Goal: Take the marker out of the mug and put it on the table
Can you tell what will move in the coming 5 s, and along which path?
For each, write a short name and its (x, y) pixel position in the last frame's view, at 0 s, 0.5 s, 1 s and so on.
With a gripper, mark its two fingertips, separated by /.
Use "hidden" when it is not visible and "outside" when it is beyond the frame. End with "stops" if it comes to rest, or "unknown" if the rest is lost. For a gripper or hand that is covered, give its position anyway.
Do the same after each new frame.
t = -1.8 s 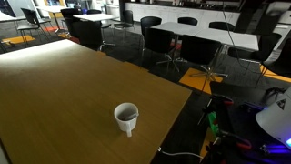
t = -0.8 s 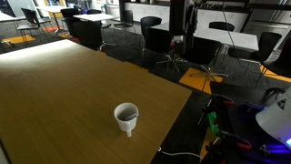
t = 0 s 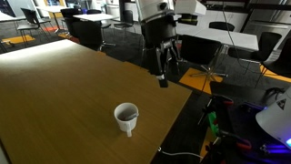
gripper: (174, 75)/(164, 87) (171, 77)/(160, 88) (157, 86)/(141, 96) (150, 94)/(134, 104) (149, 101)/(134, 113) (147, 107)/(132, 119) (141, 110)/(127, 121) (138, 112)/(126, 120) (140, 112)/(129, 121) (146, 113)/(136, 121) (146, 112)/(136, 121)

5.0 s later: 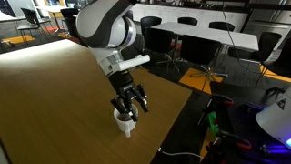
grey marker with orange cap: (129, 119) (129, 119) (129, 119) (129, 119) (128, 116) (127, 104) (125, 93) (124, 83) stops
gripper: (146, 112)/(136, 121) (144, 114)/(135, 122) (141, 117)/(134, 122) (139, 118)/(136, 121) (138, 115)/(134, 118) (138, 101)/(134, 104) (140, 84)/(136, 86) (135, 79)/(131, 80) (126, 83)/(122, 84) (125, 84)/(121, 85) (123, 86)/(120, 86)

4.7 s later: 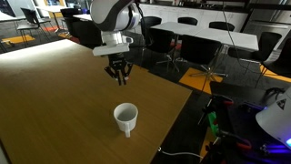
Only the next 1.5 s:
grey marker with orange cap: (123, 80) (125, 81) (126, 87) (126, 90)
gripper: (124, 84)/(121, 85) (123, 87)/(120, 87) (122, 91)/(117, 91) (124, 87)/(110, 87)

